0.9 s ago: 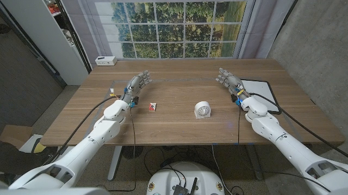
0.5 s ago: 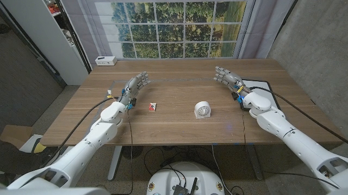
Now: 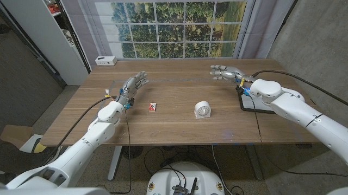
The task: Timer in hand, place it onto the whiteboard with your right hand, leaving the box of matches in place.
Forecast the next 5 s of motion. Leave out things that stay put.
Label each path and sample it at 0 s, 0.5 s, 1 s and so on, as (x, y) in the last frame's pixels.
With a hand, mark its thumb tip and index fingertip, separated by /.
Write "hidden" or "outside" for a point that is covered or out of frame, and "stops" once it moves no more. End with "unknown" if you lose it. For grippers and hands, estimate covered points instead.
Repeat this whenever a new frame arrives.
white kitchen timer: (203, 110) (203, 110) (203, 110) (203, 110) (203, 110) (203, 110) (203, 110) (204, 110) (205, 108) (206, 102) (209, 94)
right robot hand: (214, 79)/(210, 67) (208, 84)/(205, 72) (207, 94)/(201, 83) (206, 102)/(198, 91) (204, 106)/(195, 96) (202, 108)/(193, 100) (203, 109)/(194, 103) (204, 109)/(195, 104) (205, 107)/(196, 102) (207, 101)/(197, 95) (210, 92)/(200, 86)

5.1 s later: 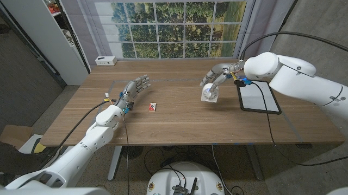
white kitchen timer: (210, 93) (216, 87) (223, 82) (234, 79) (242, 80) (247, 83) (251, 85) (253, 89) (254, 93) stops
right robot hand: (210, 91)/(201, 85) (216, 85)/(206, 79) (224, 80)/(213, 74) (233, 78)/(223, 71) (241, 78)/(232, 71) (247, 80)/(239, 73) (251, 83)/(243, 76) (253, 87)/(247, 79) (253, 90)/(249, 82) stops

